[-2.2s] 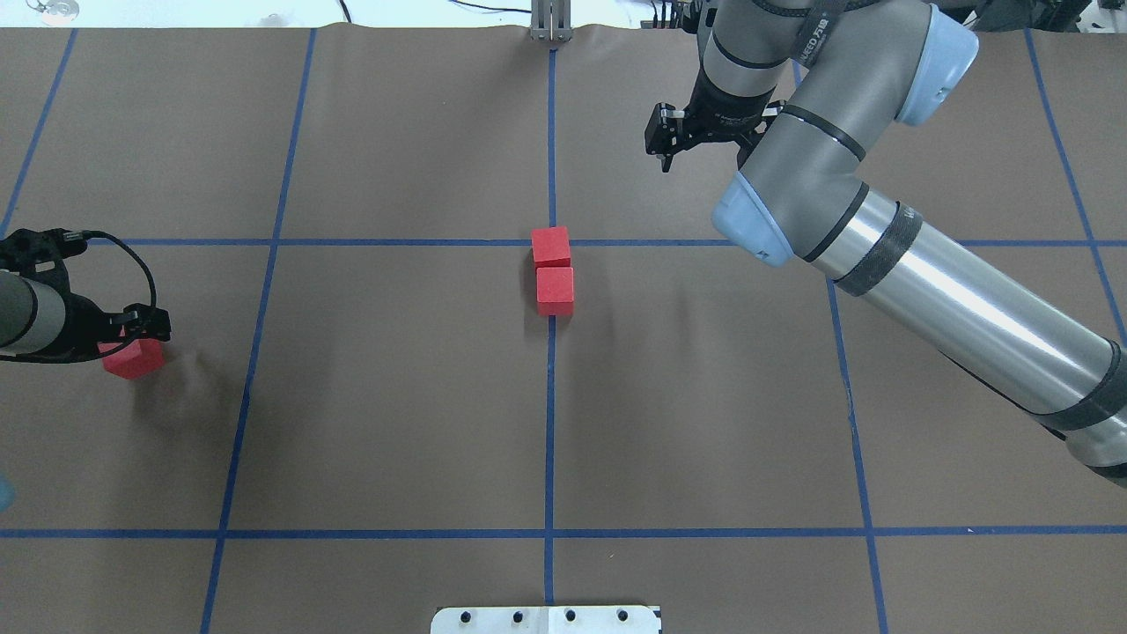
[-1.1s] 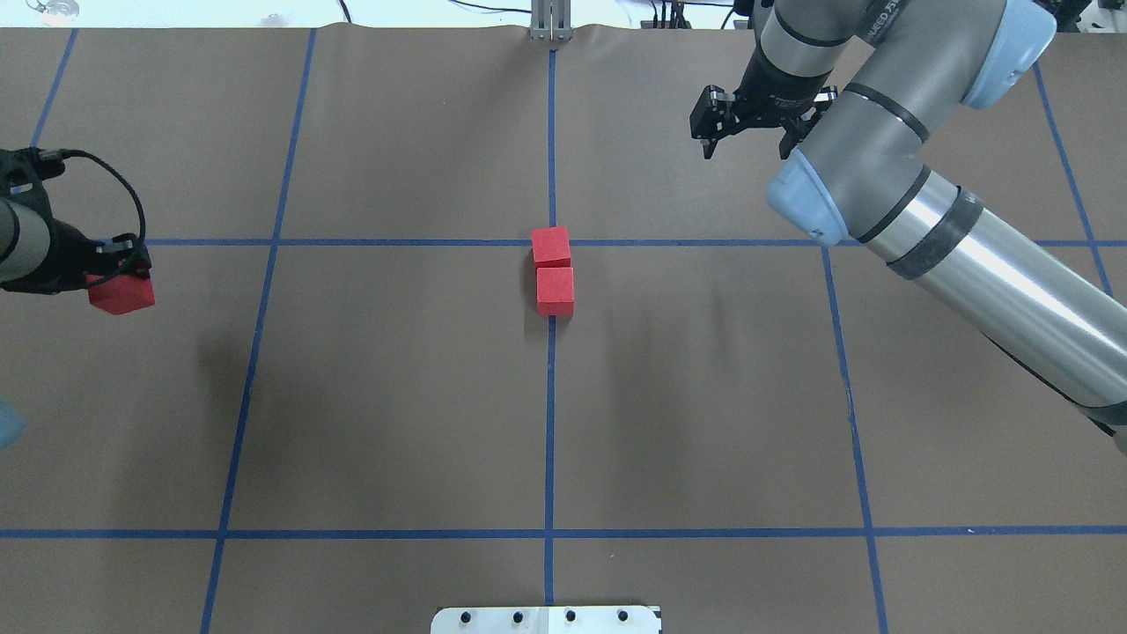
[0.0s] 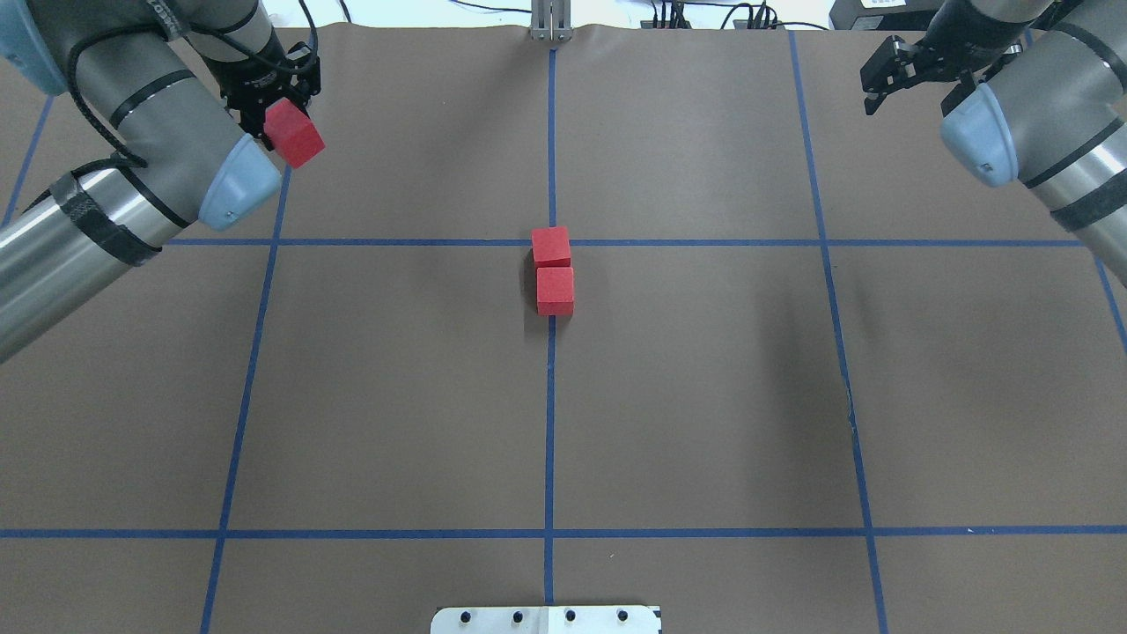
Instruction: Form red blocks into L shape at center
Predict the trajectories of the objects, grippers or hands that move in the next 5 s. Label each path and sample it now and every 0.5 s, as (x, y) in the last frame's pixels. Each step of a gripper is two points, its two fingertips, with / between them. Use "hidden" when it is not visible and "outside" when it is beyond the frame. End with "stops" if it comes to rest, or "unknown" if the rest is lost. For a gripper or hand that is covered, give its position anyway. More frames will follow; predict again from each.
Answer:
red block: (292, 132) (374, 174) (425, 200) (473, 225) (475, 224) (478, 223) (491, 229) hidden hidden hidden hidden
robot's left gripper: (266, 143)/(299, 121) (350, 186)/(367, 155) (445, 232)/(450, 200) (463, 246)/(464, 214) (464, 245)/(464, 214) (467, 242)/(468, 210) (478, 249)/(477, 216) (490, 252)/(488, 219) (492, 257)/(492, 225) (498, 265)/(498, 232) (500, 263)/(500, 231)
robot's right gripper: (868, 111)/(939, 112) (924, 88)/(994, 89) (950, 116)/(1013, 111) stops

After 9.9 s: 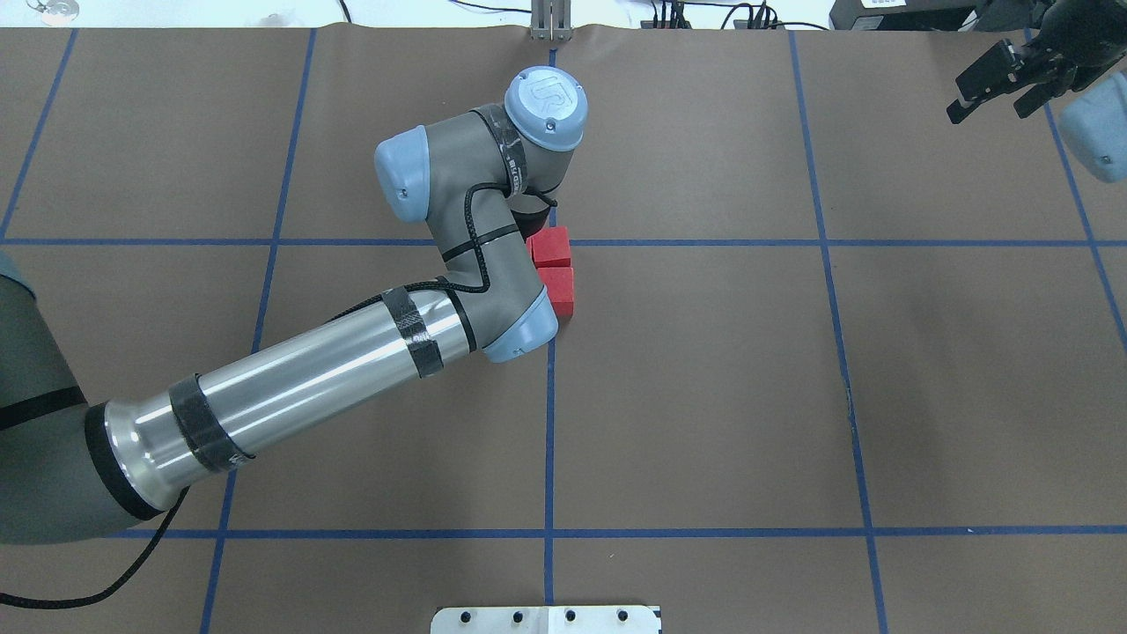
robot's left gripper: (503, 272)/(504, 239) (503, 273)/(503, 241) (502, 282)/(503, 229) (502, 283)/(503, 228) (504, 287)/(505, 232) (506, 278)/(510, 222) (478, 283)/(491, 226) (458, 291)/(470, 252) (459, 282)/(460, 280) (466, 278)/(466, 278) (474, 274)/(474, 274)

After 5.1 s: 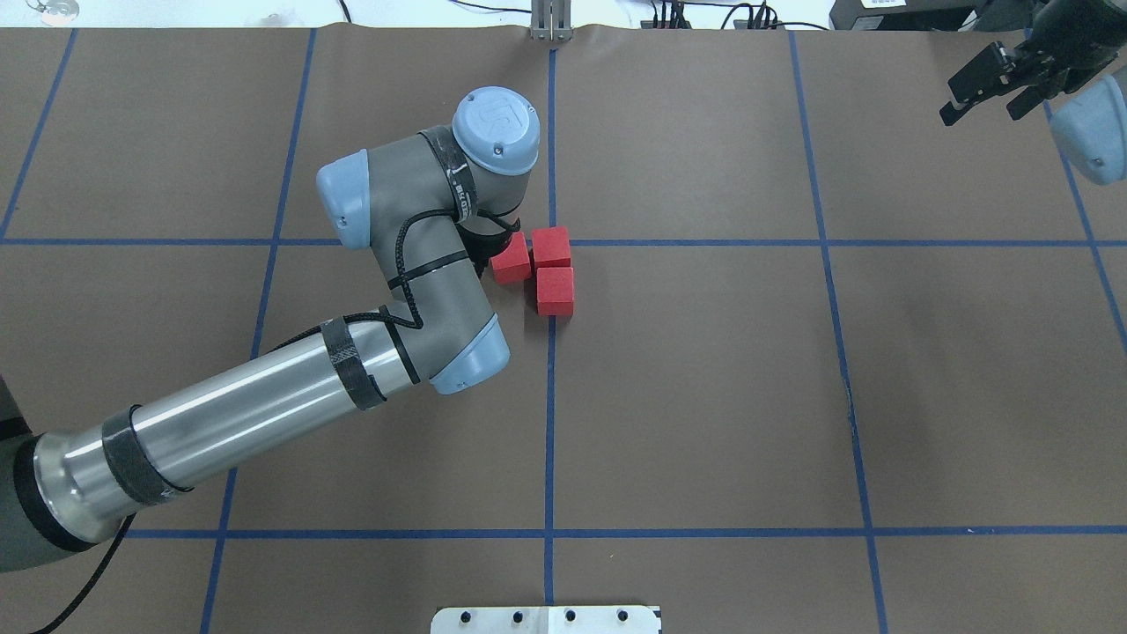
robot's left gripper: (474, 274)/(474, 273) (480, 263)/(480, 262) (485, 259)/(485, 259) (487, 258)/(487, 258) (461, 217)/(461, 217) (403, 169)/(403, 168) (269, 134)/(325, 108) (6, 138)/(91, 142) outside outside outside
robot's right gripper: (946, 120)/(1008, 114) (946, 120)/(1009, 114) (946, 120)/(1009, 114) (946, 120)/(1008, 114) (944, 116)/(1007, 110) (982, 106)/(1049, 96) (1024, 120)/(1097, 104) (1055, 113)/outside outside outside outside

